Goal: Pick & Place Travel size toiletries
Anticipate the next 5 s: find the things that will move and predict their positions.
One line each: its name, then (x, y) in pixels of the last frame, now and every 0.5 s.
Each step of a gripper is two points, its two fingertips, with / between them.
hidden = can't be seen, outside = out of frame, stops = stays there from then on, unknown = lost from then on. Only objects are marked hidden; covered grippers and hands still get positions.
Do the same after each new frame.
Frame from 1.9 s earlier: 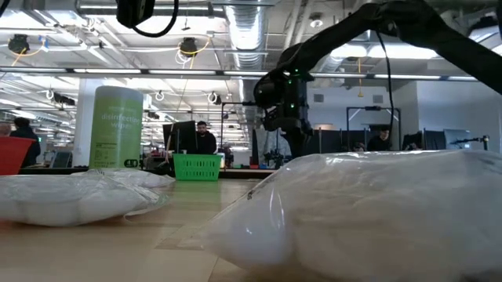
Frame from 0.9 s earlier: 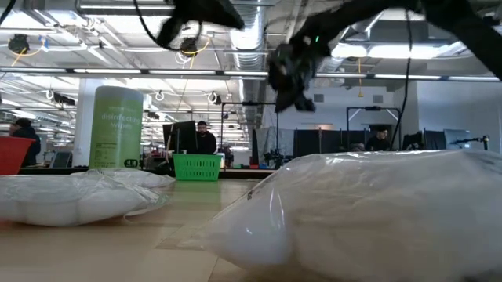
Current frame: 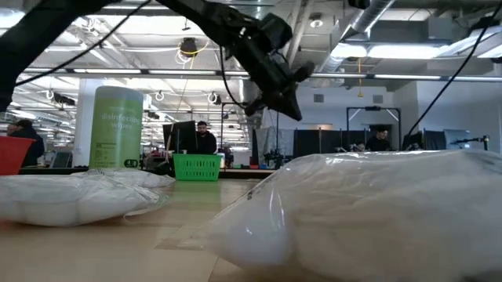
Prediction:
robot's left gripper: (300, 120)/(300, 120) (299, 153)/(299, 153) (288, 159)/(288, 159) (275, 168)/(275, 168) (277, 163)/(277, 163) (283, 158)/(283, 158) (290, 142)/(290, 142) (274, 150)/(274, 150) (289, 160)/(289, 160) (294, 134)/(294, 134) (262, 85)/(262, 85)
robot's right gripper: outside outside outside outside outside outside (330, 47)/(330, 47) (325, 54)/(325, 54) (327, 55)/(327, 55) (320, 60)/(320, 60) (292, 94)/(292, 94)

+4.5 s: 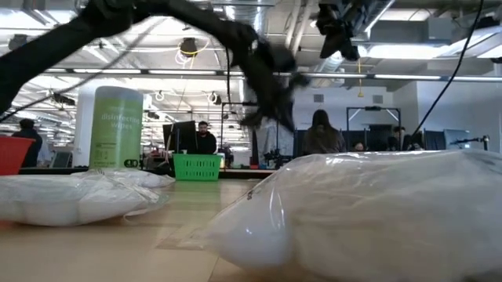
robot's left gripper: (294, 134)/(294, 134) (262, 85)/(262, 85) (241, 8)/(241, 8) outside outside outside outside outside outside outside outside
robot's right gripper: (320, 60)/(320, 60) (292, 94)/(292, 94) (284, 138)/(284, 138) (288, 161)/(288, 161) (302, 172)/(302, 172) (330, 171)/(330, 171) (349, 167)/(349, 167) (354, 173)/(354, 173) (350, 158)/(350, 158) (313, 140)/(313, 140) (310, 165)/(310, 165)

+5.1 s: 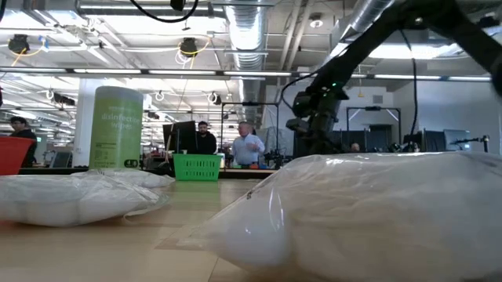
clear bag of cotton balls: (367, 215) (351, 217) (336, 219) (329, 219) stops
robot's right gripper: (307, 168)/(307, 168) (307, 182)/(307, 182) (310, 184)/(310, 184) (321, 191)/(321, 191) (350, 195)/(350, 195) (318, 145)/(318, 145) (282, 137)/(282, 137) (282, 172)/(282, 172) (283, 174)/(283, 174) (285, 173)/(285, 173) (282, 176)/(282, 176)

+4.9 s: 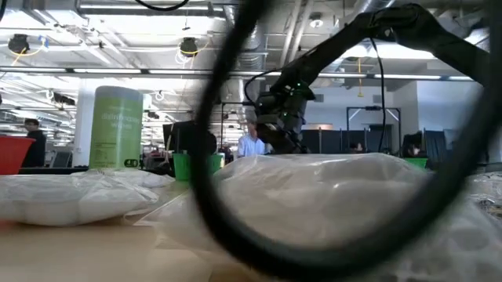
robot's right gripper: (278, 172)/(278, 172) (290, 182)/(290, 182) (290, 175)/(290, 175) (281, 182)/(281, 182) (278, 174)/(278, 174) (279, 171)/(279, 171) (282, 171)/(282, 171) (295, 169)/(295, 169) (277, 156)/(277, 156) (276, 155)/(276, 155) (281, 163)/(281, 163)

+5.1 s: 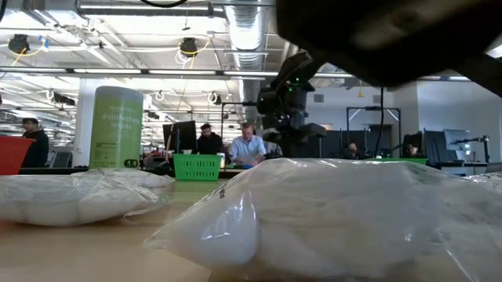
clear bag of cotton balls: (336, 221) (341, 221) (350, 219) (373, 207) (396, 196) (417, 192) (432, 218) (438, 229) stops
plastic-wrapped dark comb: hidden hidden hidden hidden hidden (281, 183) (297, 184) (303, 185) stops
robot's right gripper: (287, 168)/(287, 168) (285, 174)/(285, 174) (285, 175)/(285, 175) (280, 180)/(280, 180) (287, 181)/(287, 181) (305, 185)/(305, 185) (321, 169)/(321, 169) (296, 109)/(296, 109) (297, 159)/(297, 159) (318, 173)/(318, 173) (309, 174)/(309, 174)

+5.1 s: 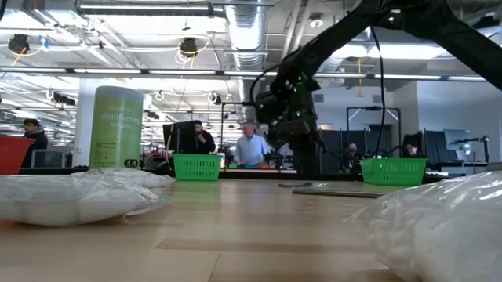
plastic-wrapped dark comb: (303, 185) (311, 186) (302, 188) (280, 192) (267, 194) (267, 194) (267, 194) (267, 194) (267, 194) (264, 194) (250, 192)
robot's left gripper: outside outside outside outside outside outside outside (262, 60)/(262, 60) (228, 159)/(229, 159) (236, 183)/(236, 183) (206, 194)/(206, 194)
robot's right gripper: (310, 180)/(310, 180) (320, 188)/(320, 188) (316, 190)/(316, 190) (298, 193)/(298, 193) (261, 140)/(261, 140) (295, 46)/(295, 46) (370, 52)/(370, 52) (407, 82)/(407, 82) (378, 95)/(378, 95) (371, 94)/(371, 94) (379, 91)/(379, 91)

